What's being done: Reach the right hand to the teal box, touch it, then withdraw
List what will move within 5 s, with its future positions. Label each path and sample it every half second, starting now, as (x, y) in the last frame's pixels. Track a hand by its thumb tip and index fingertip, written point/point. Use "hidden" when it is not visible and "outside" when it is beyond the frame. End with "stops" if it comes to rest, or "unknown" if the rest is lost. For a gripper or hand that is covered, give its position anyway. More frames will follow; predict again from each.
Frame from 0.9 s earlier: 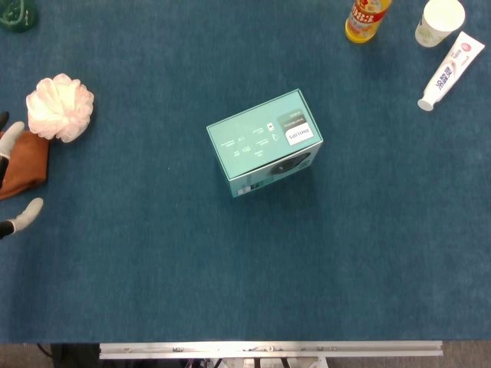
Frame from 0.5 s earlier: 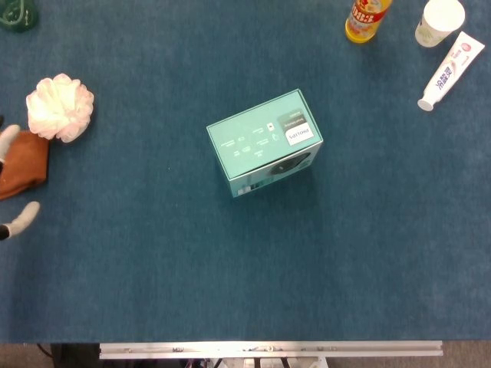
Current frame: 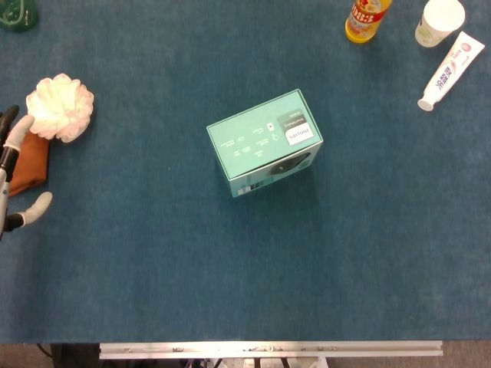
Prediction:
left robot hand: (49, 195)/(31, 117) (53, 194)/(35, 117) (55, 196)/(38, 120) (45, 200)/(25, 123) (48, 205)/(27, 127) (46, 205)/(27, 127) (44, 205)/(25, 127) (44, 205)/(24, 127) (44, 205)/(24, 127) (41, 204)/(21, 127) (43, 201)/(25, 123)
right robot hand: outside outside outside (386, 209)/(352, 144) (340, 234)/(295, 178) (315, 235)/(272, 182) (314, 231)/(271, 179) (306, 228)/(266, 176) (305, 229)/(263, 177) (300, 230)/(259, 177) (348, 225)/(310, 165)

